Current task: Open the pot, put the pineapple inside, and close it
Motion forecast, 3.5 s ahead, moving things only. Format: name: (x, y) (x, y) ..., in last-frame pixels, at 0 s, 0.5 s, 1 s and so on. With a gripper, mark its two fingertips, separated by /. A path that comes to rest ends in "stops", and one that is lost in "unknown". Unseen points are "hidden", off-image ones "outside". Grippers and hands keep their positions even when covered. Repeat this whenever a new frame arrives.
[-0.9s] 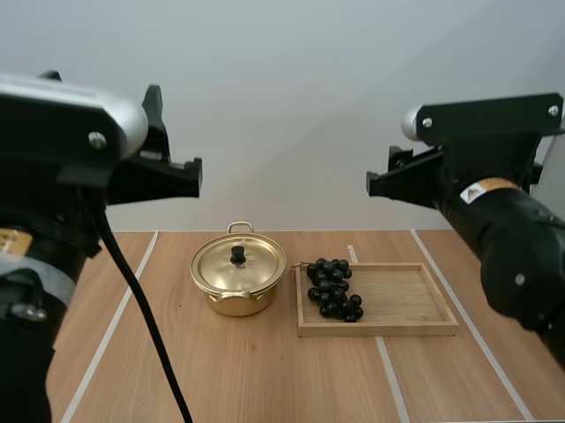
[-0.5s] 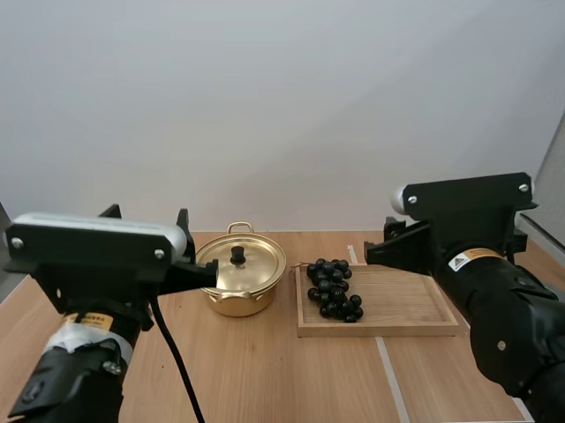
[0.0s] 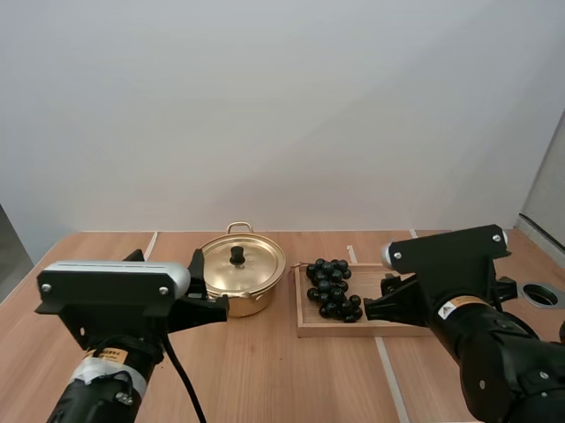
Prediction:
robot's left gripper: (141, 256)/(199, 255) (134, 264)/(192, 277) (142, 278)/(199, 290) (174, 300)/(174, 300) (164, 286)/(164, 286) (159, 297)/(159, 297) stops
robot's right gripper: (393, 282)/(445, 274) (394, 297)/(446, 291) (388, 304)/(441, 299) (365, 321)/(416, 309) (370, 323)/(421, 309) (368, 322)/(419, 309) (369, 311)/(419, 300) (395, 305)/(395, 305)

